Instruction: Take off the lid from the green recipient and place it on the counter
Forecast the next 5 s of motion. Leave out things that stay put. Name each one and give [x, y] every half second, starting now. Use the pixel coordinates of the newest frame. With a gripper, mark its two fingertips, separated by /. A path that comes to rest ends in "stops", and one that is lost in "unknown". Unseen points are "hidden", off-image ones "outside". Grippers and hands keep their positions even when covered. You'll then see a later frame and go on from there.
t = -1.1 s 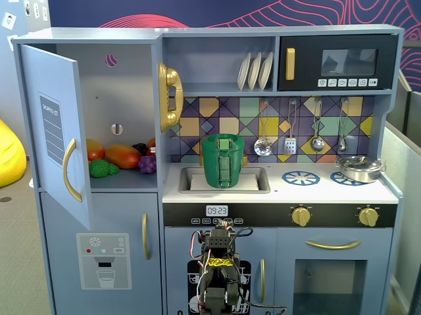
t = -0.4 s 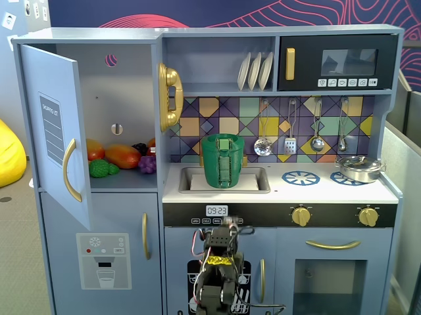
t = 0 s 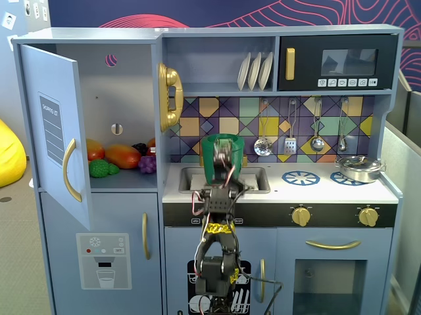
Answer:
green lid: [223, 142] [223, 142] [223, 142] [223, 142] [240, 148] [270, 158] [299, 169] [303, 179] [300, 182] stops
black robot gripper: [220, 176]/[228, 176] [218, 153]/[235, 152] [218, 145]/[235, 144] [219, 144]/[231, 143] [235, 150]/[245, 150] [262, 159]/[272, 159] [288, 168]/[298, 169] [292, 179]/[302, 180] [283, 172]/[296, 173] [259, 175]/[272, 176] [228, 212]/[237, 213]

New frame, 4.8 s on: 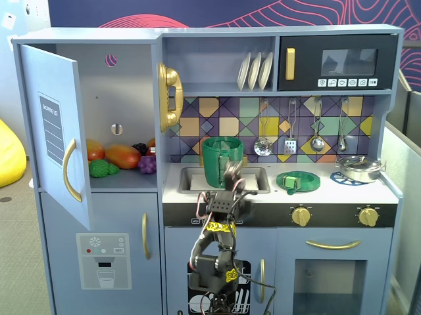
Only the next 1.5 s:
black robot gripper: [235, 194]/[246, 196] [218, 239]/[223, 239] [219, 245]/[224, 245] [220, 245]/[225, 245]

